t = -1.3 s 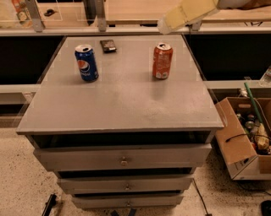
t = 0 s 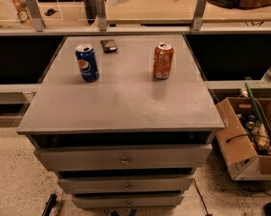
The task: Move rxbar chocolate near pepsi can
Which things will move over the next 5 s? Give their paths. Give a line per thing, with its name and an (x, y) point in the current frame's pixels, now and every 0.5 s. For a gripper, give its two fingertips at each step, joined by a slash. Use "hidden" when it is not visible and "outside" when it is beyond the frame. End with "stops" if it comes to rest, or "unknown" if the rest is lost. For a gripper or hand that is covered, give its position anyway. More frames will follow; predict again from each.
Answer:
robot gripper with yellow fingers: (113, 4)/(116, 2) (114, 16)/(121, 14) (110, 22)/(115, 20) (107, 20)/(108, 17) (106, 18)/(106, 14) (106, 20)/(106, 16) (106, 25)/(106, 22) (106, 30)/(106, 26) (110, 34)/(117, 39) (114, 41)/(119, 44) (115, 45)/(116, 45)

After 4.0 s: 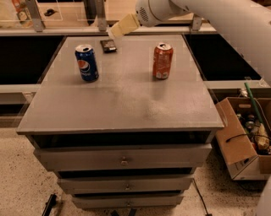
robot gripper with yellow fingers: (110, 34)/(117, 39) (114, 41)/(119, 44) (115, 45)/(116, 45) (114, 49)/(112, 46) (114, 52)/(111, 49) (112, 54)/(111, 51) (109, 56)/(109, 53) (105, 57)/(106, 54) (103, 57)/(105, 54) (100, 55)/(103, 53) (99, 53)/(102, 51)

